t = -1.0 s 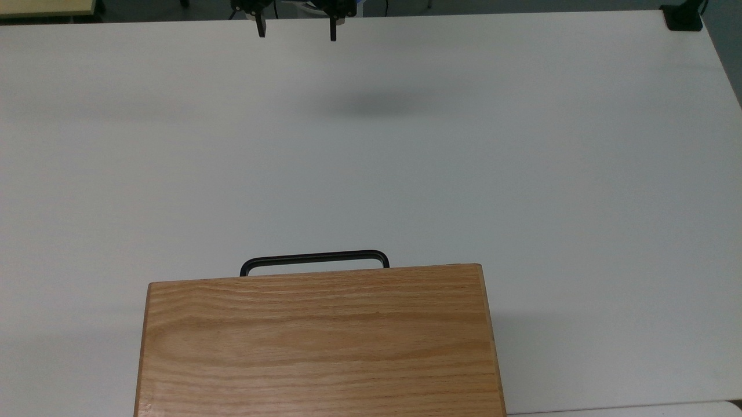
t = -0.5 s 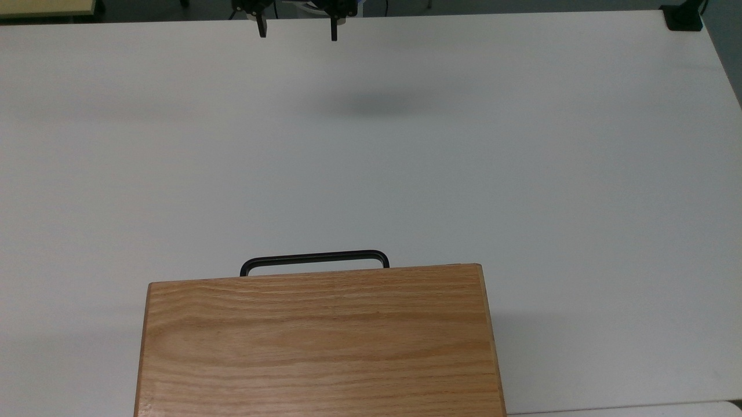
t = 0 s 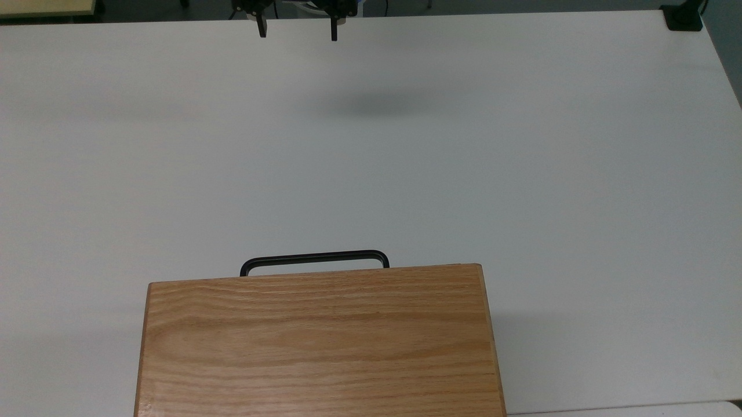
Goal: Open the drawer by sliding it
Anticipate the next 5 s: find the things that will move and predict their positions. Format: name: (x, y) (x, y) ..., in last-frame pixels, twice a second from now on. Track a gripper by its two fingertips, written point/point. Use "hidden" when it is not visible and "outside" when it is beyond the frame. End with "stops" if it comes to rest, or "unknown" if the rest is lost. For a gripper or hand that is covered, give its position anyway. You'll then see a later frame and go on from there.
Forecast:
wooden drawer with black handle: (319, 357) (319, 357) (319, 357) (319, 357) (319, 357) (319, 357) (319, 357) (318, 344) (318, 330) (318, 299) (316, 256)
gripper: (269, 31)/(333, 34) (271, 32)/(335, 35) (280, 54)/(335, 75) (293, 105)/(318, 139) (299, 189)/(307, 226) (298, 215)/(302, 251) (299, 228)/(302, 259) (300, 239)/(301, 261) (300, 248)/(300, 254) (301, 212)/(302, 217) (299, 170)/(301, 176)

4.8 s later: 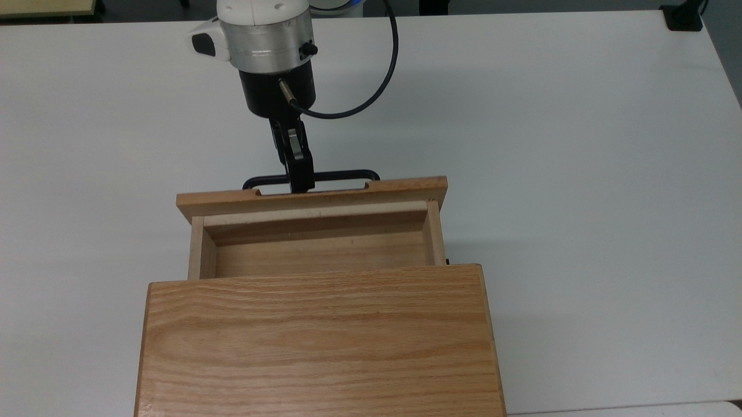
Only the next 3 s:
wooden drawer with black handle: (317, 271) (315, 235) (312, 219) (310, 205) stops
gripper: (300, 189)/(302, 195) (296, 150)/(298, 157) (293, 137)/(296, 143) (287, 106)/(299, 121) (281, 68)/(317, 105) (271, 16)/(317, 48) (256, 14)/(317, 31)

